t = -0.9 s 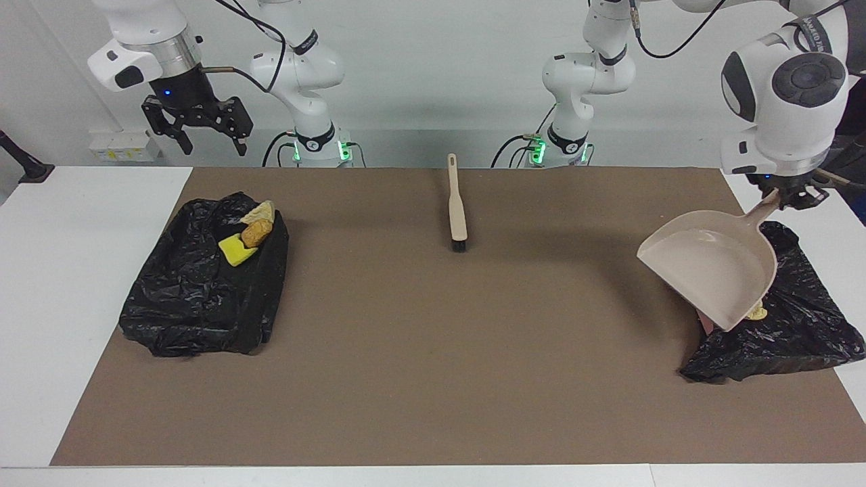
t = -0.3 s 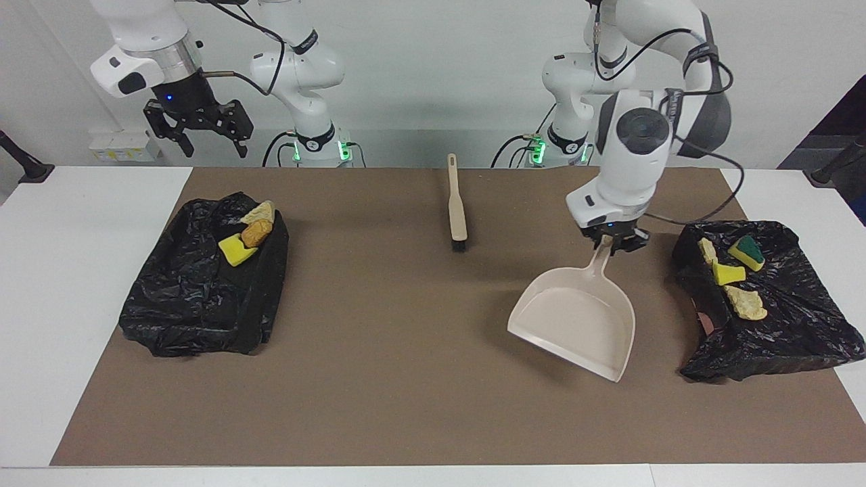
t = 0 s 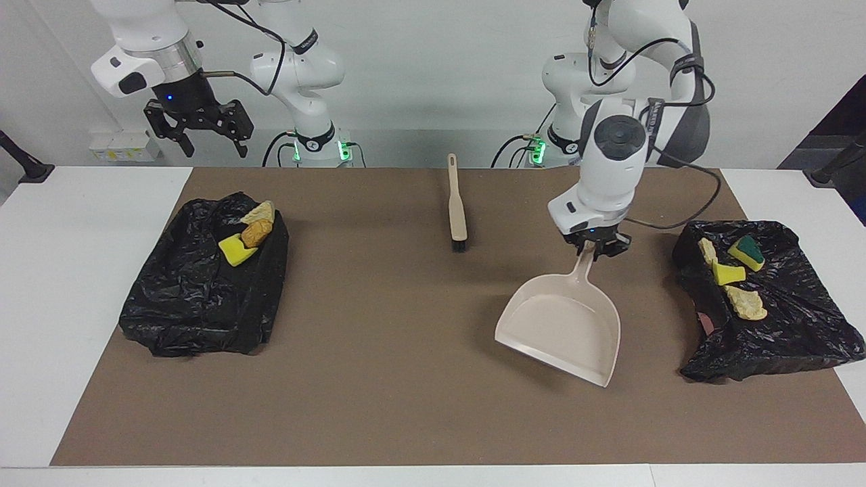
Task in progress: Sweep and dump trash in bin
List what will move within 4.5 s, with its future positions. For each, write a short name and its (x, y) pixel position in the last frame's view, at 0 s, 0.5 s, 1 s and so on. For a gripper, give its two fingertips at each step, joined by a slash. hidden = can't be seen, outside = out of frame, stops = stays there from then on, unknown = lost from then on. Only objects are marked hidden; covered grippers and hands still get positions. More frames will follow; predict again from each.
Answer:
beige dustpan: (562, 321) (505, 334) (489, 341) (470, 338) stops
robot's left gripper: (542, 264)/(556, 267) (498, 272)/(512, 273) (479, 280)/(492, 280) (460, 280)/(472, 280) (456, 278)/(474, 278) (481, 270)/(519, 266) (568, 254)/(611, 249) (653, 222)/(701, 217) (691, 183)/(741, 181) (682, 164)/(731, 164)

